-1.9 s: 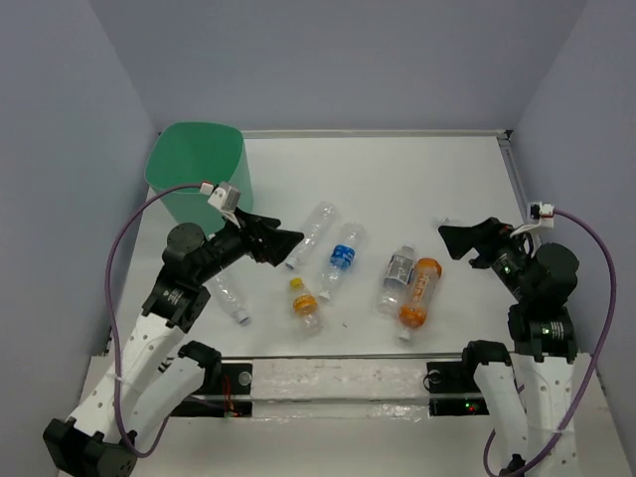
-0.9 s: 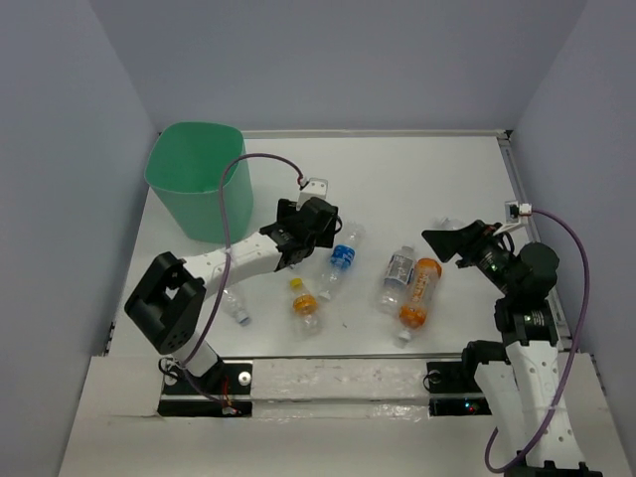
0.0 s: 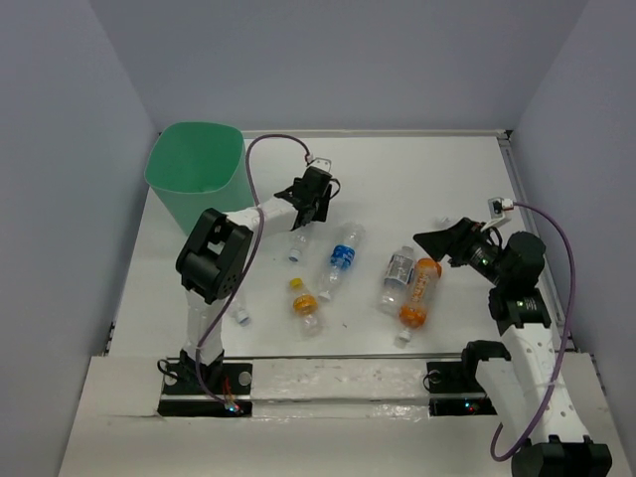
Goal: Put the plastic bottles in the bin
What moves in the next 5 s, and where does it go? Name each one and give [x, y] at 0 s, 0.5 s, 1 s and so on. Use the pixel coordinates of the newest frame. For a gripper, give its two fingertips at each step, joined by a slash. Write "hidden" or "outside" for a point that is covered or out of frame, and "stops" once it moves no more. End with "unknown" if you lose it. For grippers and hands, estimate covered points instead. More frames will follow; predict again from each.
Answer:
clear unlabeled bottle: [305, 227] [295, 149] [174, 109] hidden hidden hidden [203, 188] stops
blue-label bottle: [341, 259] [341, 259] [341, 259] [341, 259] [343, 262] [345, 265] [340, 242] [269, 112] [230, 128] [217, 155] [210, 170]
robot's left gripper: [302, 208]/[319, 212] [286, 124]/[310, 126] [148, 92]/[174, 80] [151, 108]/[182, 94] [156, 116]/[193, 99] [180, 157]/[217, 157] [196, 197]/[234, 209] [190, 203]/[226, 206] [186, 205]/[221, 206] [180, 209]/[215, 205] [197, 240]/[228, 224]
robot's right gripper: [414, 234]/[429, 236] [389, 241]/[403, 239] [336, 250]/[357, 242] [334, 234]/[365, 231] [332, 229]/[363, 231] [335, 237]/[362, 240] [331, 205]/[352, 206] [253, 61]/[278, 60] [218, 100]/[238, 98] [205, 116]/[234, 111] [254, 139]/[284, 129]

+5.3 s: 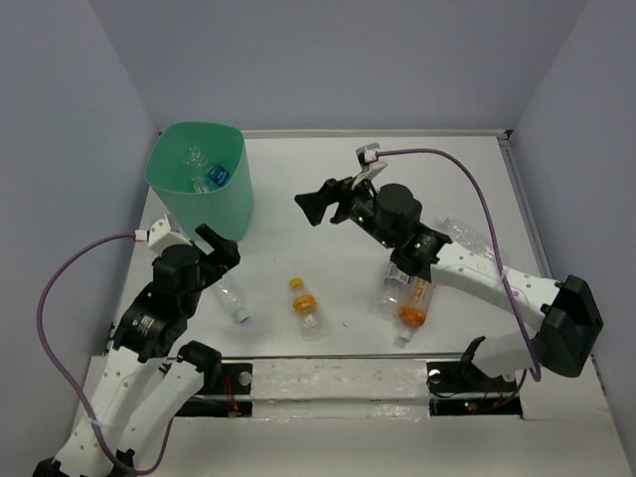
clear unlabeled bottle: [223, 286] [223, 286] [224, 286] [226, 286] [232, 273] [223, 209] [187, 123] hidden [199, 171] stops
small yellow-capped bottle: [306, 306] [306, 306] [306, 306] [306, 306] [306, 306] [306, 306] [307, 305] [305, 302] [285, 271] [226, 188] [203, 150]
robot's left gripper: [206, 261]/[236, 242] [199, 279]/[227, 255] [195, 283]/[221, 261] [199, 276]/[221, 259] [220, 271]/[237, 260] [213, 179]/[232, 170] [140, 79]/[163, 63] [159, 109]/[182, 98] [147, 114]/[185, 93] [131, 185]/[167, 167] [149, 215]/[182, 199]
robot's right gripper: [296, 194]/[324, 184] [332, 207]/[360, 196] [344, 211]/[372, 199] [328, 225]/[356, 213] [309, 246]/[338, 236] [293, 290]/[321, 276] [292, 309]/[319, 294] [295, 307]/[312, 297] [272, 270]/[289, 259] [216, 188]/[237, 173] [190, 134]/[210, 121]

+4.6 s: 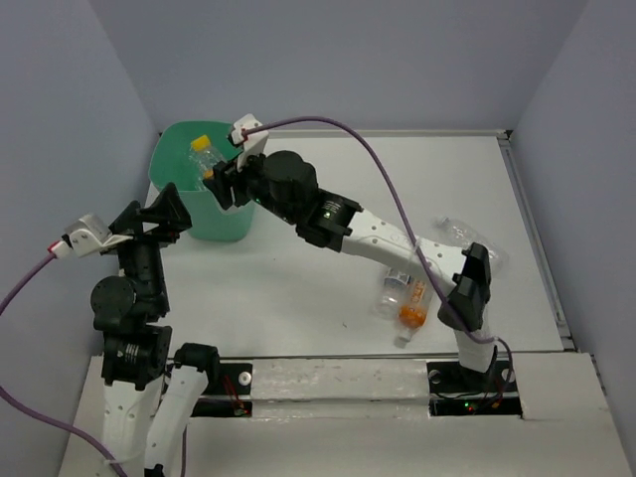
small yellow-capped bottle: [214, 170] [200, 145] [189, 156] [181, 174] stops
clear unlabeled bottle: [473, 243] [473, 243] [473, 243] [473, 243] [473, 243] [473, 243] [466, 249] [467, 243] [441, 208] [339, 166] [257, 139]
robot's left gripper: [137, 196]/[172, 178] [151, 215]/[183, 199] [150, 216]/[183, 201] [167, 215]/[200, 207] [178, 219]/[211, 218] [181, 221]/[213, 221] [181, 220]/[213, 220] [188, 217]/[222, 216] [191, 215]/[225, 213] [174, 215]/[209, 207] [169, 216]/[204, 206]
robot's right gripper: [207, 174]/[228, 159] [187, 136]/[207, 123] [185, 150]/[214, 130] [412, 134]/[444, 138] [442, 210]/[477, 211] [445, 236]/[477, 228] [455, 227]/[471, 222] [465, 211]/[477, 209] [465, 190]/[478, 189] [345, 114]/[360, 111] [243, 94]/[256, 90]

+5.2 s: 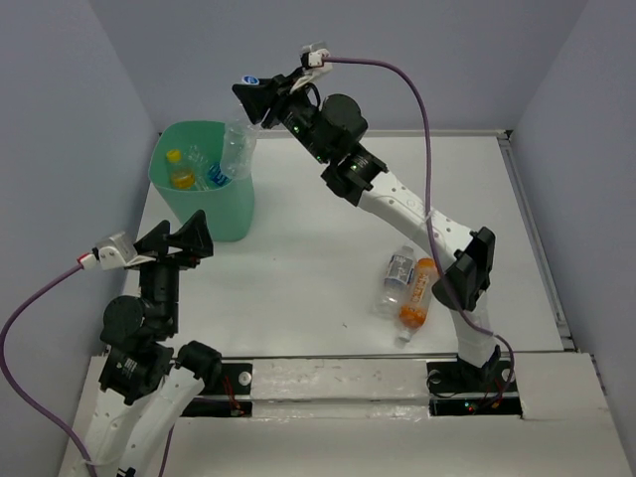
clear unlabeled bottle: [240, 131] [215, 147] [221, 174] stops
bottle with dark and white label: [396, 280] [396, 280] [396, 280] [396, 280] [396, 280] [396, 280] [394, 276] [379, 264] [361, 220] [214, 127] [183, 135]
orange-label bottle: [419, 296] [419, 296] [419, 296] [419, 296] [419, 296] [419, 296] [417, 295] [412, 294] [410, 294] [410, 291] [410, 287]
robot's left gripper: [168, 217]/[203, 207] [169, 217]/[204, 208] [198, 209]/[233, 206] [326, 246]/[354, 257] [379, 258]/[410, 274] [379, 257]/[409, 274] [378, 260]/[405, 275] [366, 251]/[390, 263] [342, 206]/[370, 212] [180, 112]/[211, 97] [164, 137]/[192, 123]
robot's right gripper: [234, 84]/[246, 79] [206, 103]/[223, 96] [223, 112]/[255, 99] [413, 200]/[442, 210] [448, 232]/[473, 249] [445, 241]/[467, 257] [429, 261]/[452, 279] [413, 266]/[436, 283] [408, 266]/[425, 278] [408, 263]/[423, 273] [405, 262]/[419, 270]

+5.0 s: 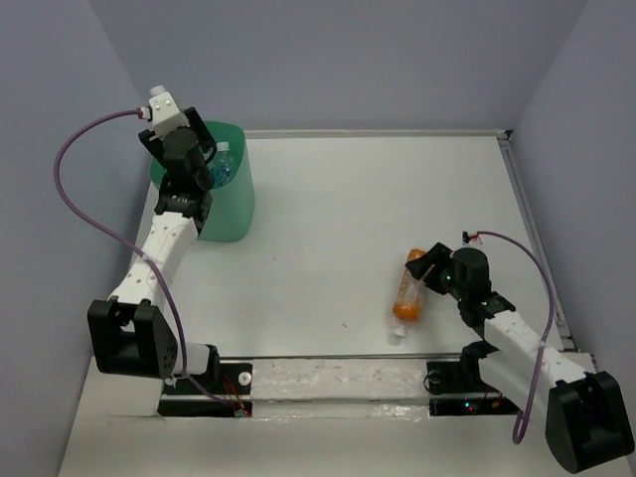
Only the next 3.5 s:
bottle with dark and white label: [182, 134] [197, 154] stops
orange-label bottle: [410, 289] [401, 257] [334, 209] [267, 144] [239, 131] [224, 149] [226, 155] [226, 155]
robot's left gripper: [163, 136]/[192, 122] [160, 129]/[195, 110] [156, 141]/[190, 125] [161, 215]/[194, 202] [184, 233]/[217, 221] [183, 234]/[216, 222] [175, 234]/[208, 220] [180, 227]/[214, 217]
robot's right gripper: [406, 262]/[420, 271] [395, 230]/[409, 236] [321, 178]/[337, 175] [249, 109]/[267, 105] [217, 79]/[235, 75] [205, 123]/[232, 114] [215, 120]/[244, 108] [343, 198]/[374, 189]

